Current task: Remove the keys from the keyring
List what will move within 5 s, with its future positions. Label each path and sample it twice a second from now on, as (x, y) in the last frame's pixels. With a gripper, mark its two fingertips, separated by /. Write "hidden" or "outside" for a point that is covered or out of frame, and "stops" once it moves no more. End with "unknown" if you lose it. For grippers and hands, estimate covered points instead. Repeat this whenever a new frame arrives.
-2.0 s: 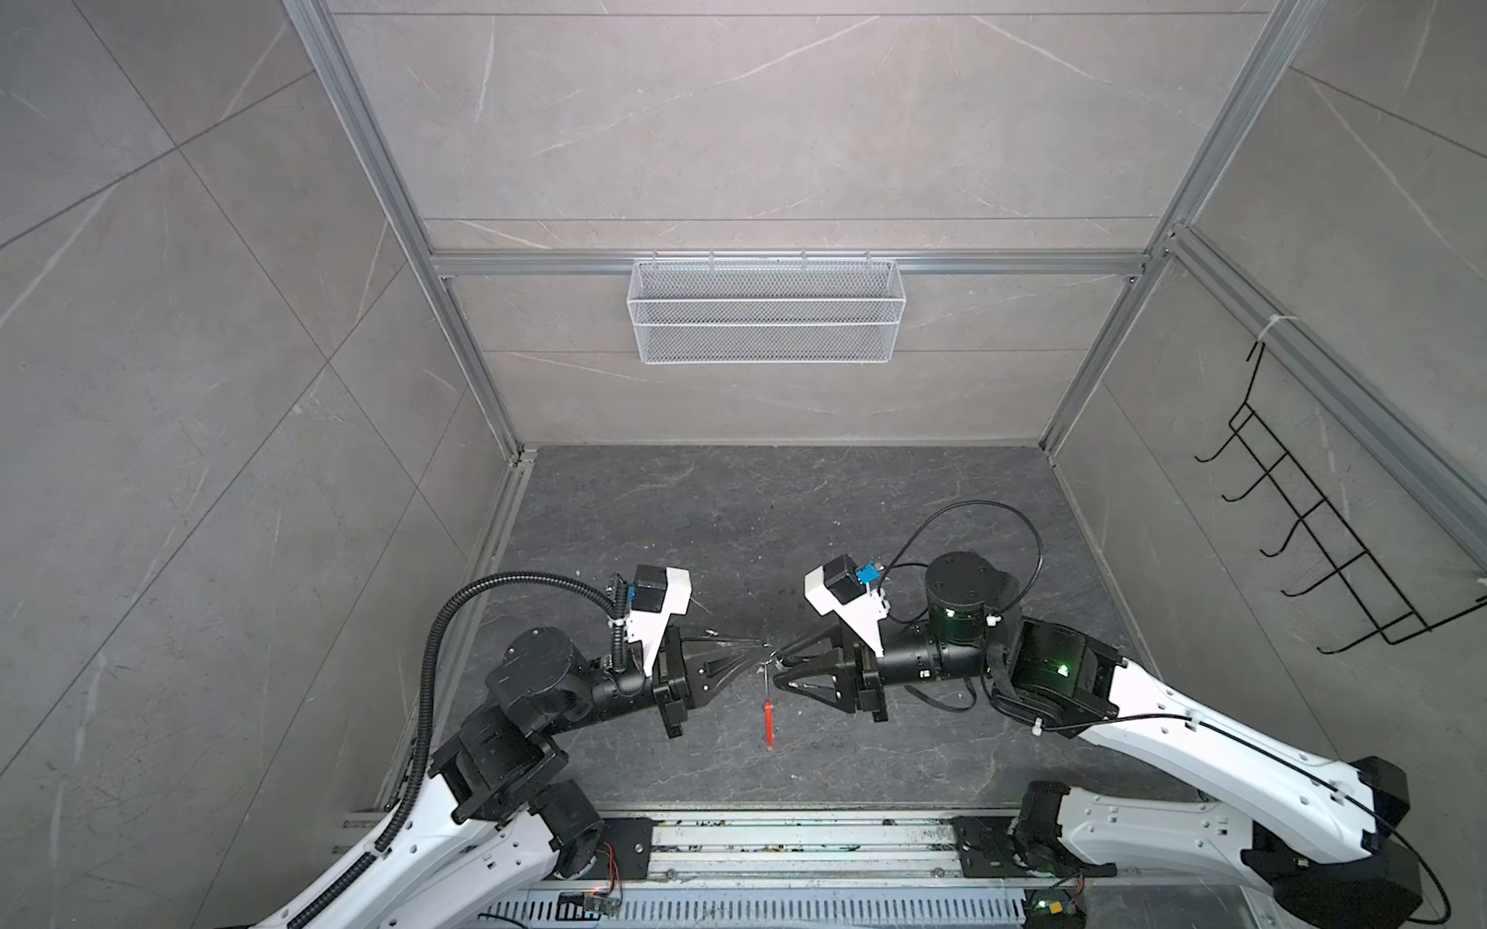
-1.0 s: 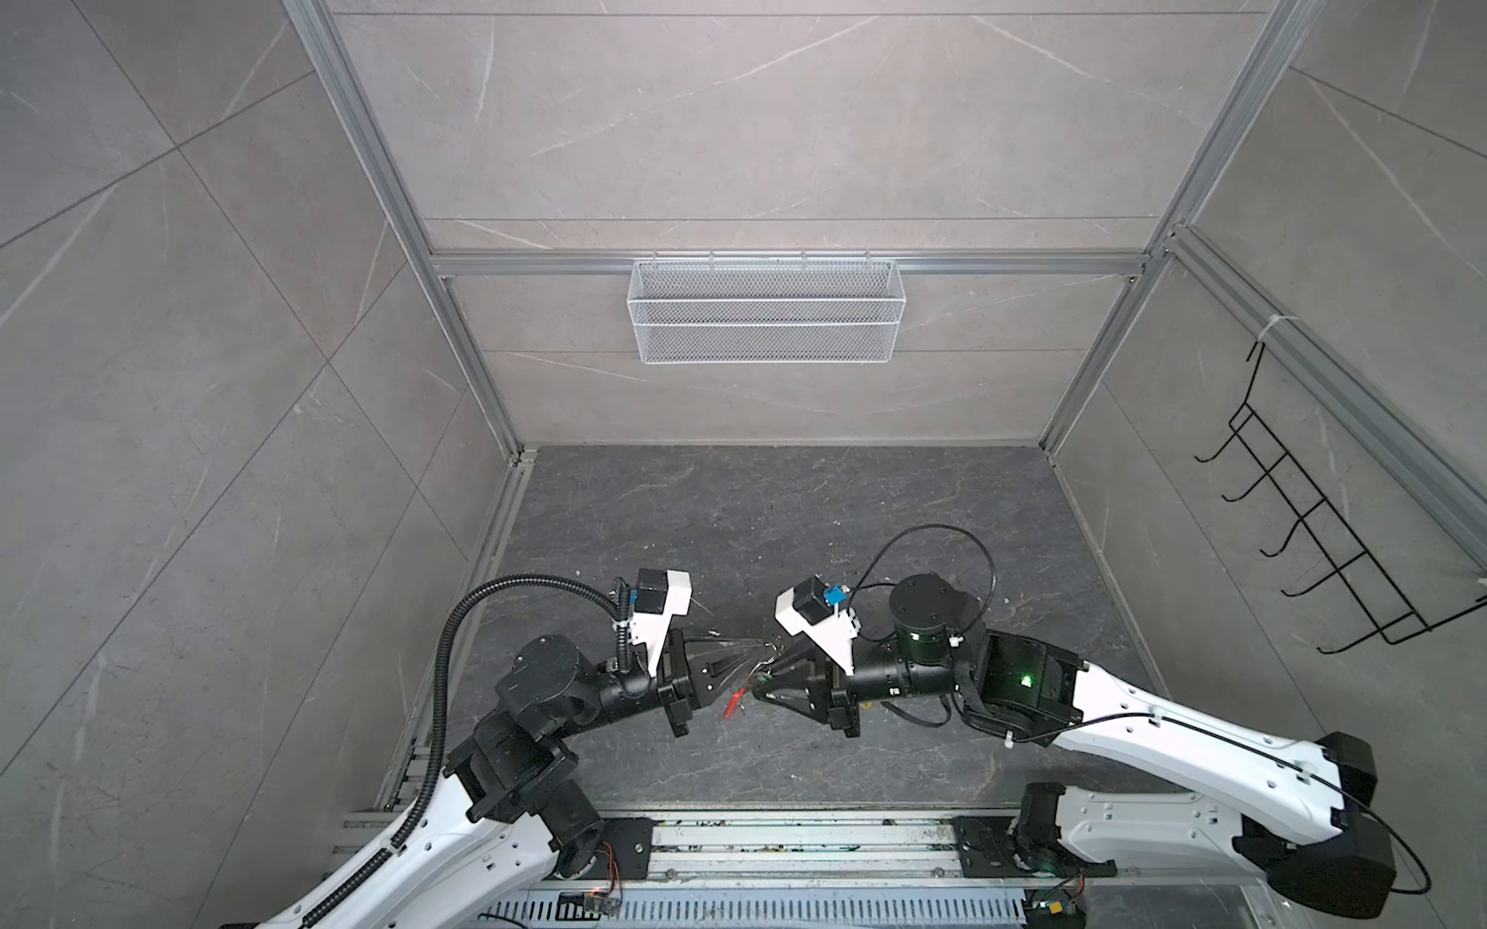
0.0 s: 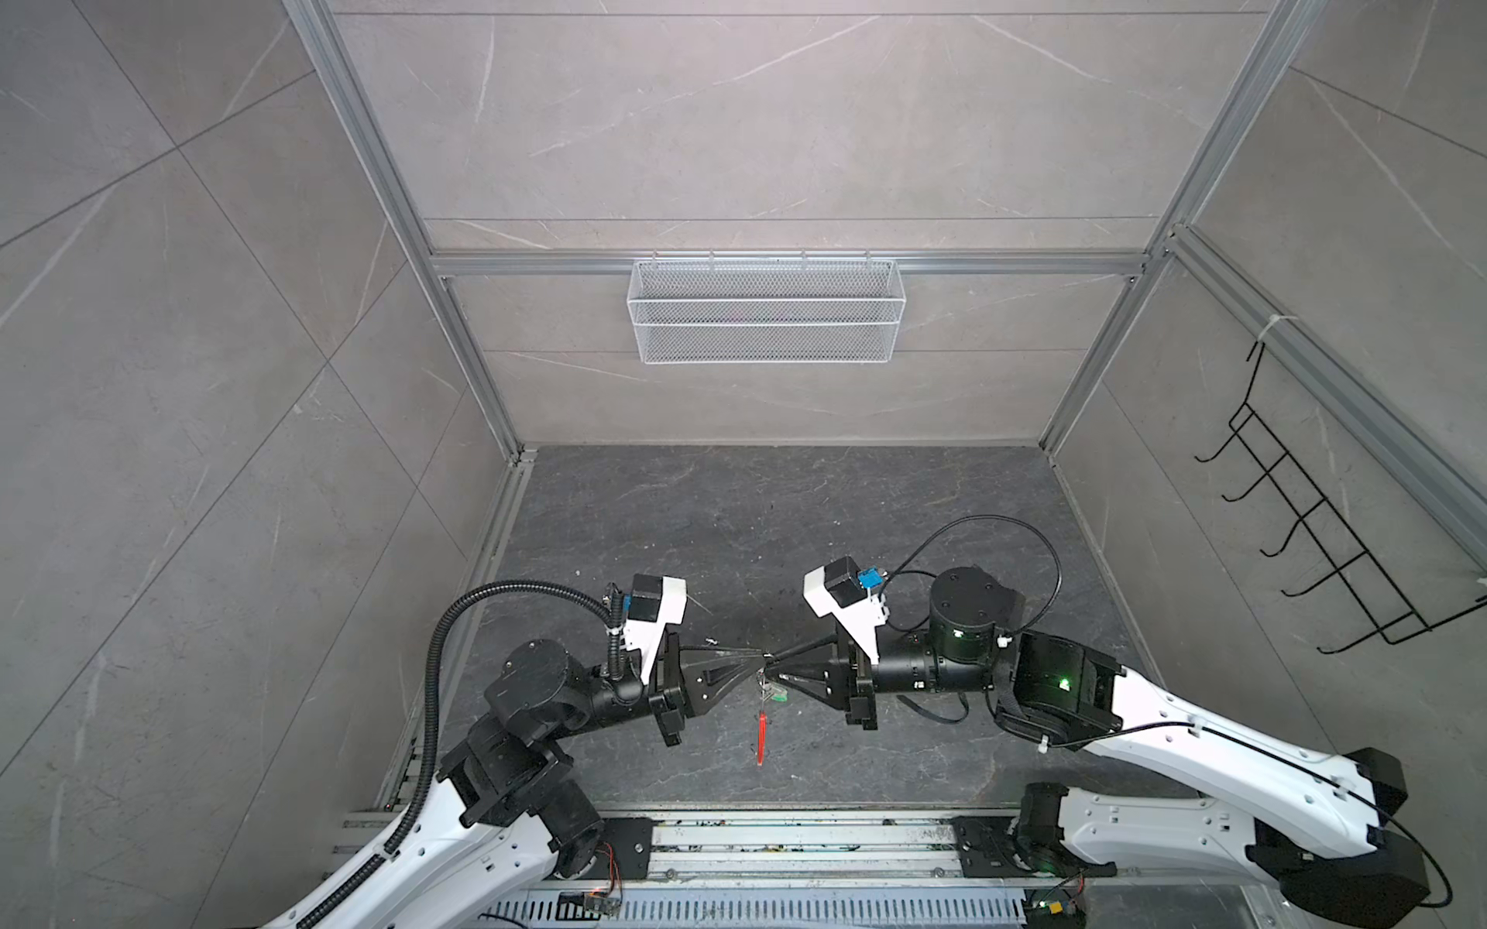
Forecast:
large metal keyring with red grip: (762, 718) (776, 720) (799, 732) (806, 736) (793, 735) (776, 725) (761, 697) (751, 684) (742, 679) (727, 676) (734, 687)
key with green tag: (774, 692) (783, 704) (806, 715) (808, 722) (802, 716) (786, 711) (772, 679) (764, 661) (758, 662) (741, 678) (743, 674)
left gripper: (767, 653)/(767, 660) (755, 653)/(762, 669) (785, 674)/(785, 683) (792, 680)/(792, 687) (789, 676)/(789, 684) (774, 670)/(774, 677) (761, 644)/(761, 651) (751, 631)/(751, 638) stops
right gripper: (769, 662)/(769, 671) (778, 667)/(781, 676) (795, 683)/(797, 692) (797, 690)/(799, 699) (792, 686)/(794, 694) (798, 657)/(793, 685) (789, 652)/(781, 685) (774, 654)/(766, 680) (757, 665)/(755, 676) (739, 674)/(739, 683) (737, 676)/(737, 685)

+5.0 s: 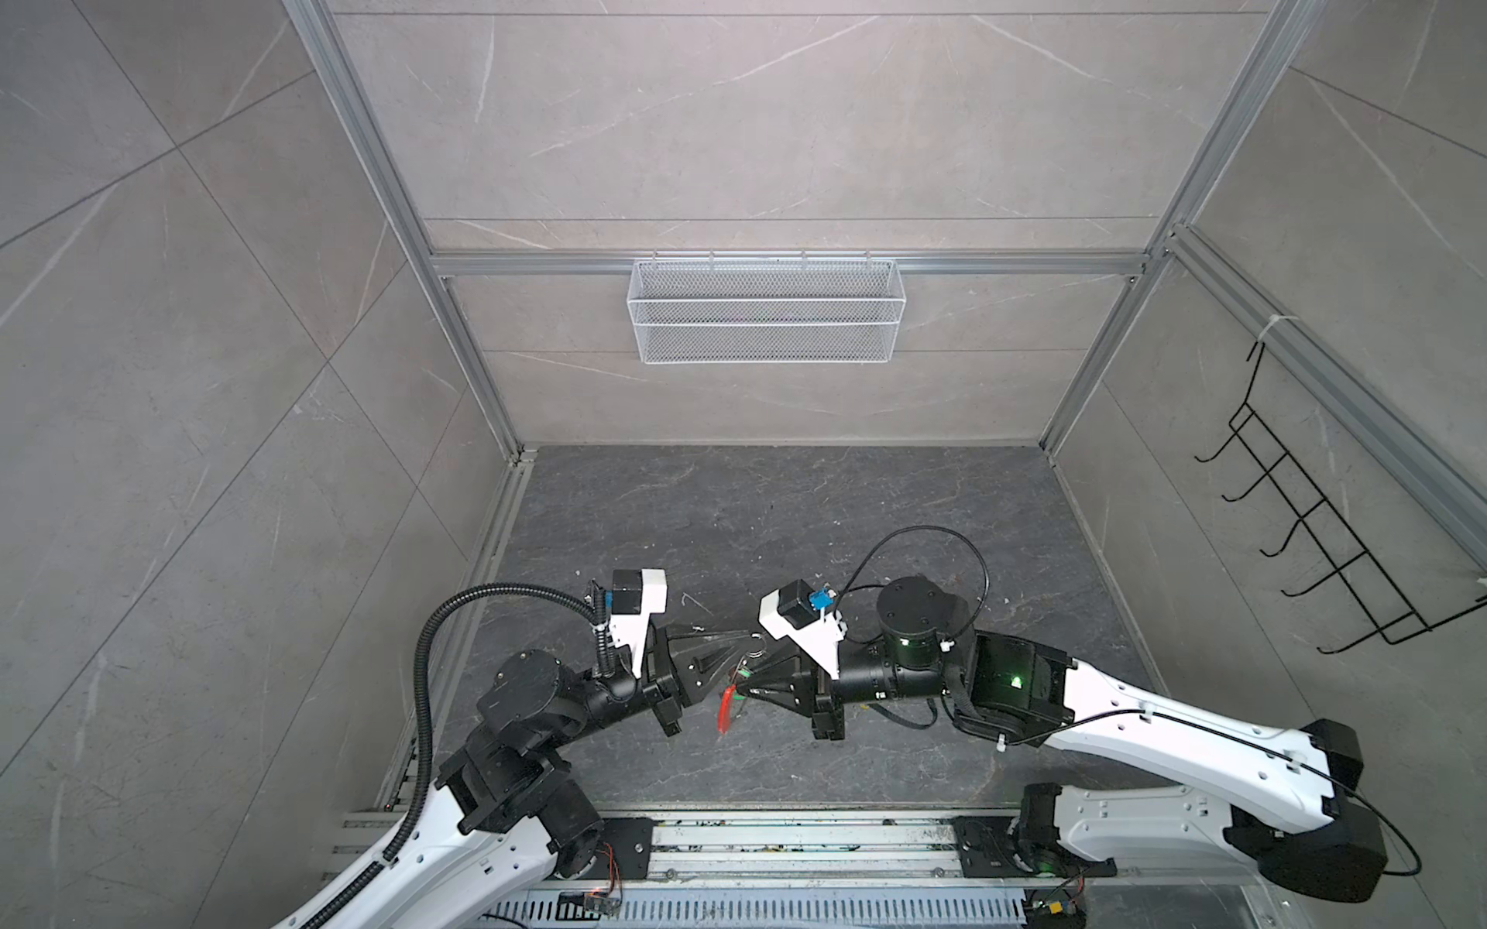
large metal keyring with red grip: (734, 687) (746, 699) (746, 709) (750, 713) (755, 706) (781, 678) (791, 708) (791, 736) (788, 743) (787, 736) (782, 725)
key with green tag: (743, 674) (776, 669) (764, 683) (757, 690) (762, 687) (788, 680) (795, 703) (795, 729) (790, 727) (790, 719) (790, 710)
left gripper: (755, 632)/(755, 639) (760, 639)/(760, 646) (760, 644)/(760, 648) (757, 650)/(757, 655) (757, 653)/(757, 660) (748, 653)/(755, 678) (773, 672)/(774, 683) (784, 682)/(784, 689) (785, 683)/(785, 690) (780, 678)/(780, 690) (771, 670)/(771, 690)
right gripper: (737, 676)/(737, 685) (788, 667)/(774, 704) (799, 633)/(786, 665) (767, 650)/(757, 678) (762, 660)/(762, 669) (781, 646)/(783, 653) (786, 670)/(788, 679) stops

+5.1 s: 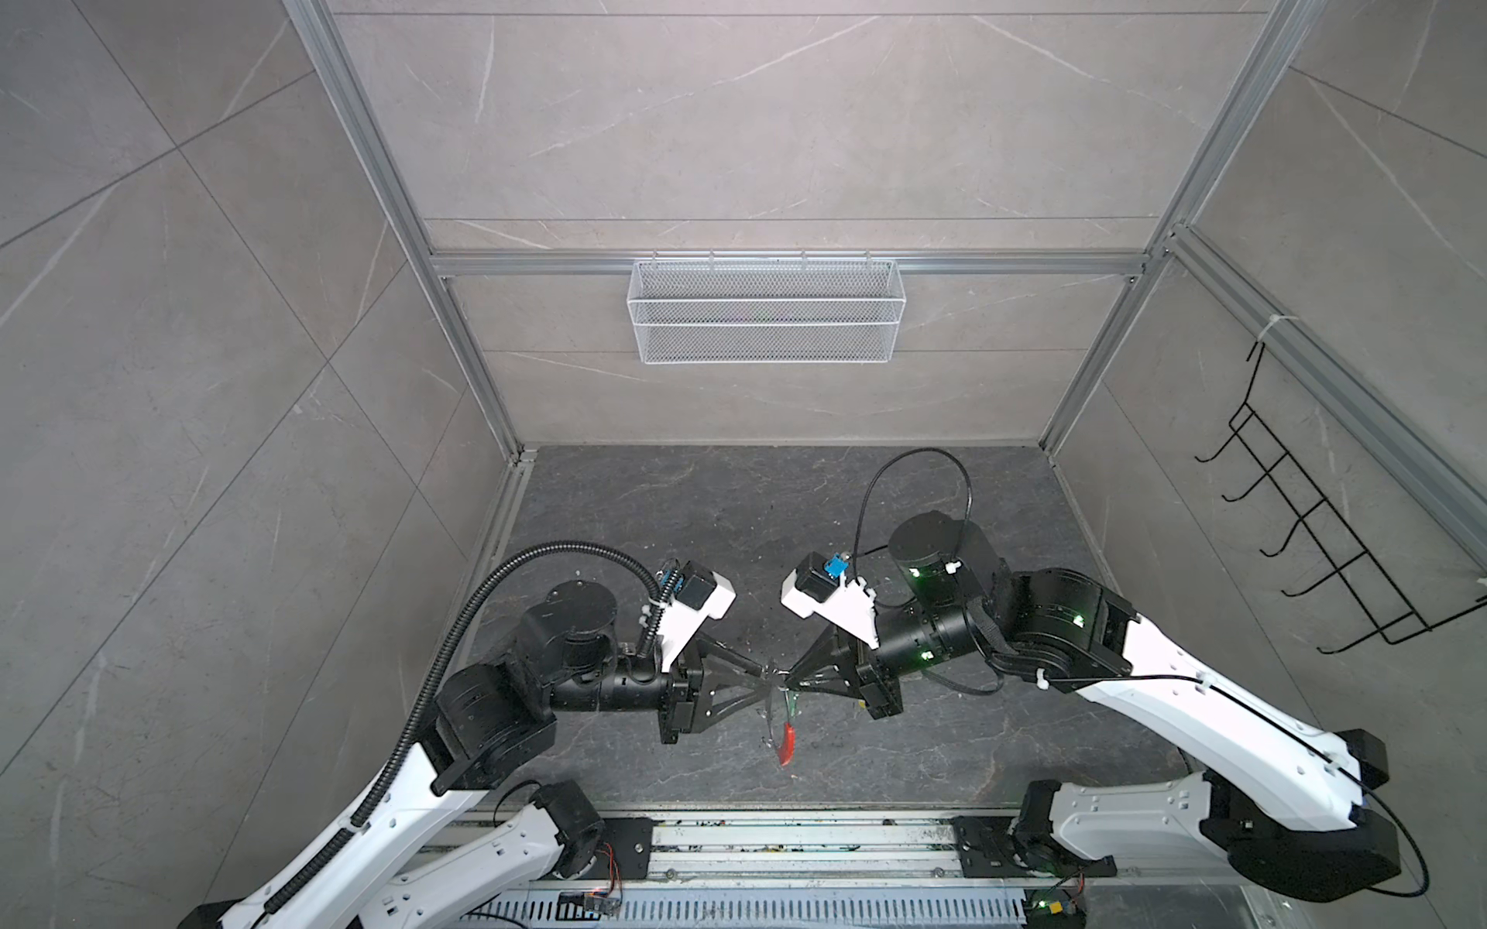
large metal keyring with red grip: (781, 722) (778, 729) (785, 734) (782, 734) (777, 728) (767, 713) (758, 699) (769, 694) (748, 677) (742, 646) (736, 635)
key with green tag: (790, 708) (785, 711) (785, 715) (787, 715) (784, 709) (774, 694) (764, 680) (762, 678) (748, 674) (742, 668) (745, 655)
left gripper: (769, 669)/(769, 690) (781, 678)/(781, 685) (781, 676)/(781, 683) (781, 676)/(781, 683) (777, 670)/(777, 677) (770, 656)/(770, 663) (762, 643)/(762, 650) (762, 641)/(762, 648) (755, 634)/(755, 641) (746, 622)/(746, 631) (738, 611)/(738, 618)
right gripper: (785, 678)/(788, 687) (783, 676)/(785, 685) (781, 678)/(783, 687) (781, 678)/(783, 687) (779, 673)/(781, 685) (775, 660)/(775, 679) (771, 649)/(769, 673) (767, 657)/(767, 667) (752, 659)/(752, 666) (742, 654)/(742, 661) (733, 646)/(733, 653)

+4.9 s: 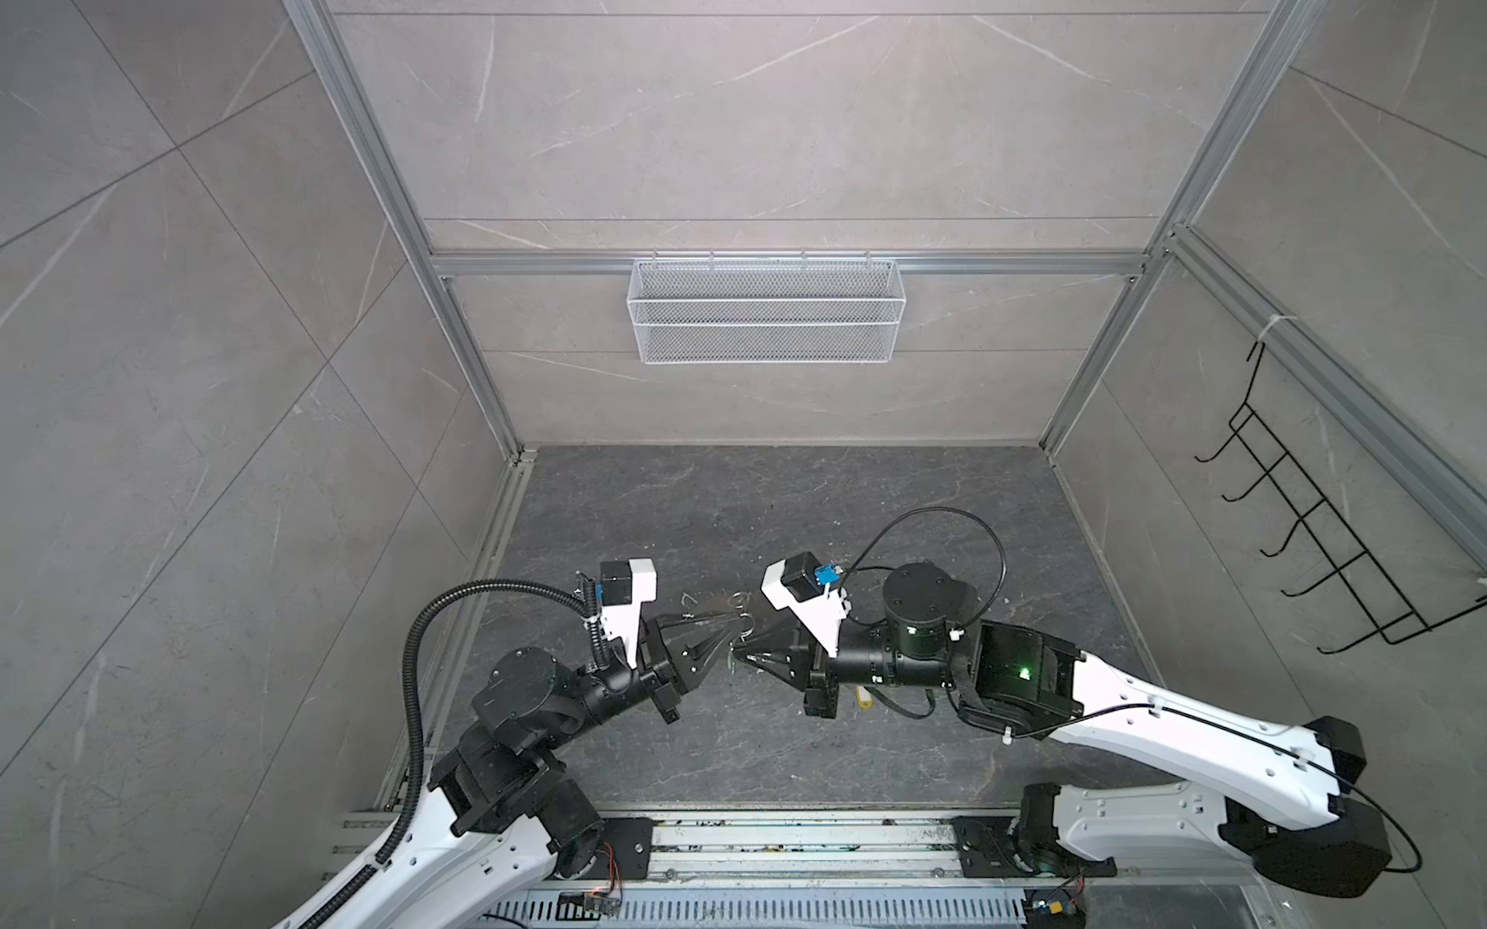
large metal keyring with red grip: (737, 636) (734, 627) (743, 654) (738, 679) (717, 687) (717, 692) (724, 695) (710, 700) (715, 702) (735, 693) (733, 687)
key with green tag: (746, 657) (743, 648) (752, 664) (773, 678) (802, 688) (810, 702) (805, 710) (803, 690) (806, 692) (806, 692) hidden
left gripper: (739, 613)/(739, 620) (737, 602)/(737, 611) (746, 618)/(746, 625) (738, 626)/(738, 632) (724, 633)/(724, 640) stops
right gripper: (734, 648)/(734, 655) (727, 636)/(727, 643) (746, 657)/(746, 664) (771, 670)/(771, 677) (800, 679)/(800, 686) (811, 694)/(812, 701) (809, 705)/(812, 712) (801, 684)/(806, 697) (795, 653)/(800, 678) (790, 640)/(772, 667) (755, 658)/(737, 694)

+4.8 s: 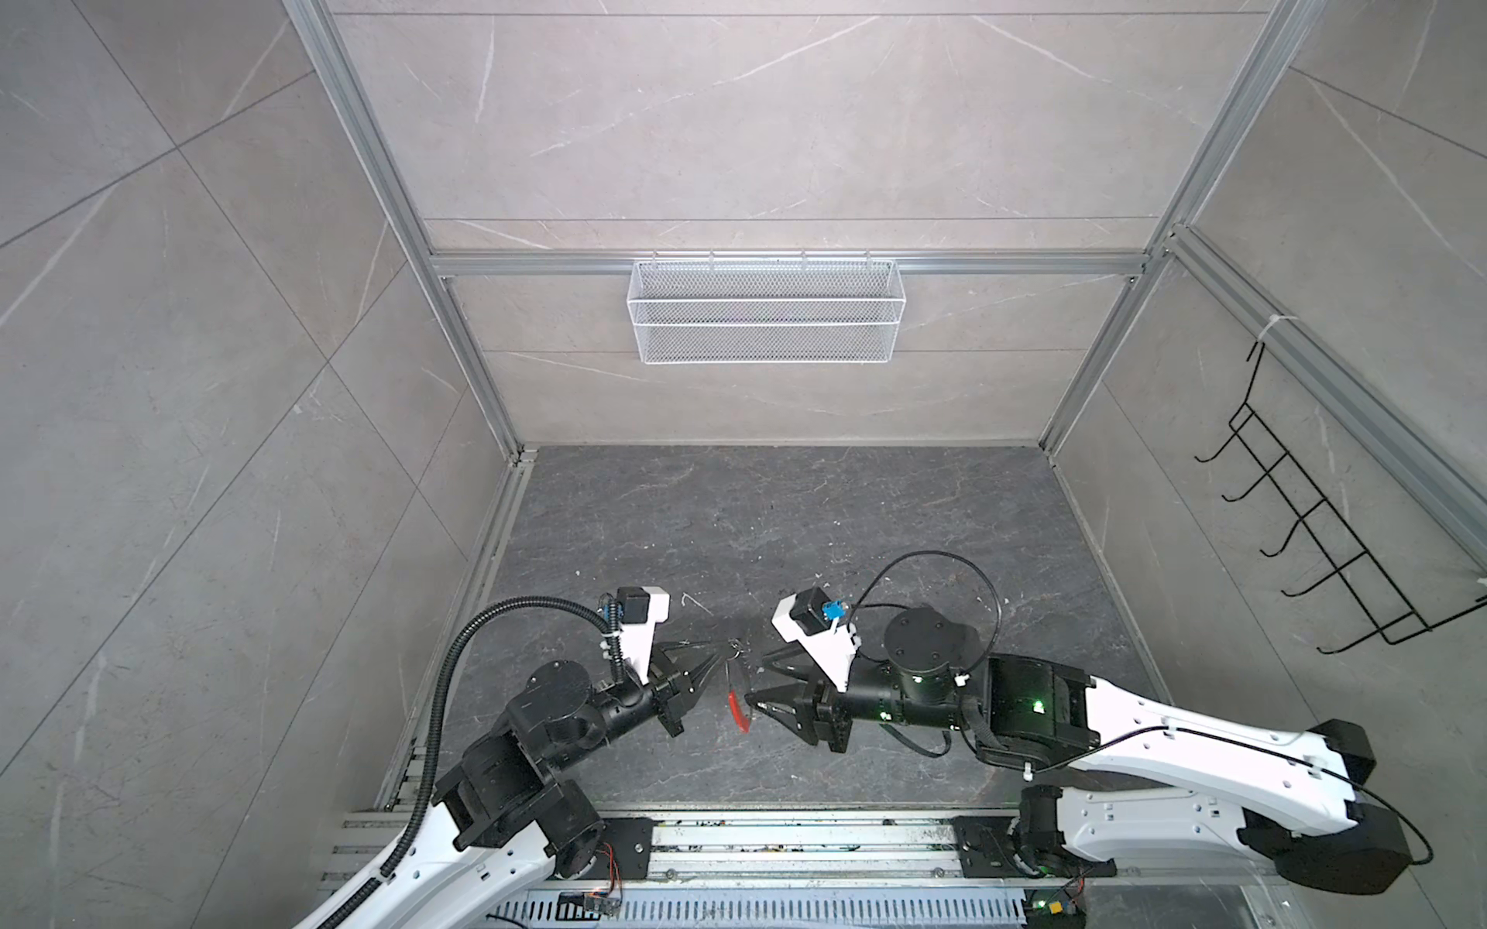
left gripper: (730, 646)/(730, 653) (716, 641)/(716, 648) (710, 629)/(710, 636) (670, 616)/(696, 651) (645, 615)/(679, 657) (641, 615)/(680, 644) (643, 599)/(699, 606) (610, 576)/(648, 582) (591, 577)/(625, 584) (585, 574)/(624, 580) (578, 582)/(620, 587)
right gripper: (760, 660)/(746, 697) (748, 655)/(723, 690) (721, 661)/(719, 674) (727, 654)/(731, 664) (717, 669)/(723, 679) (730, 655)/(746, 674) (794, 621)/(820, 664) (836, 611)/(866, 666) (865, 612)/(891, 672) stops

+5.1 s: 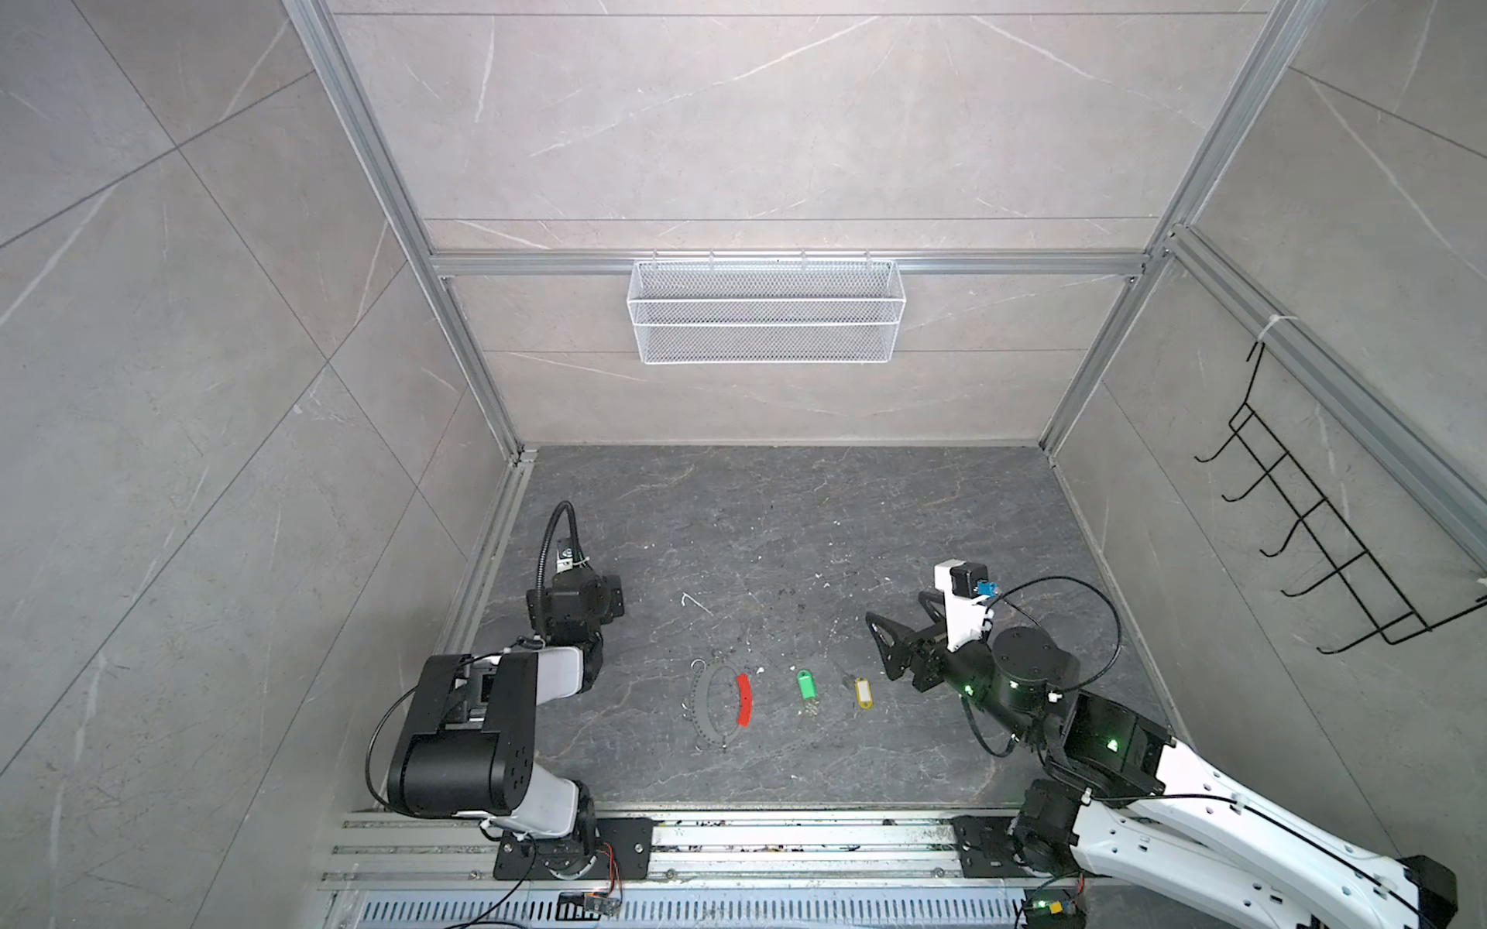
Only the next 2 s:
right gripper: (867, 613)/(892, 676) (878, 604)/(897, 667) (925, 576)/(932, 613) stops

